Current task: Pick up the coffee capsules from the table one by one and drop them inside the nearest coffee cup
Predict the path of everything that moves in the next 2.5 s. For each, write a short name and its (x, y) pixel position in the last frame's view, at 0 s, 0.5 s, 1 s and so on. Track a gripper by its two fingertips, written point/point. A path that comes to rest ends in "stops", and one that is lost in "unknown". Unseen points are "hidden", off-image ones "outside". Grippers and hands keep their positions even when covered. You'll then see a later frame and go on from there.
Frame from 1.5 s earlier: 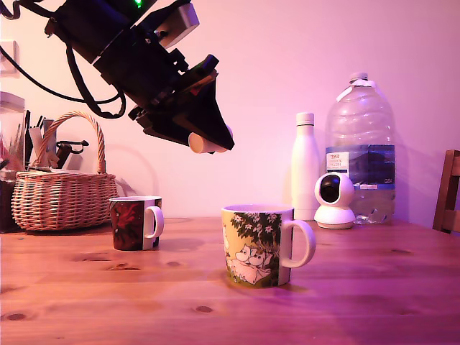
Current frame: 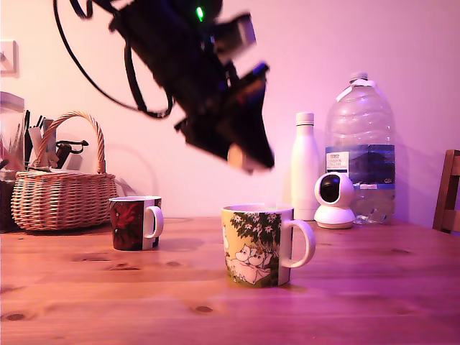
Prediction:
pale coffee capsule: (250, 156) (251, 170) hidden hidden hidden hidden
gripper: (255, 168)/(272, 164) (256, 188)/(272, 185) (250, 188)/(277, 183) (247, 189)/(280, 182) (250, 127)/(254, 126) (162, 125)/(163, 125)

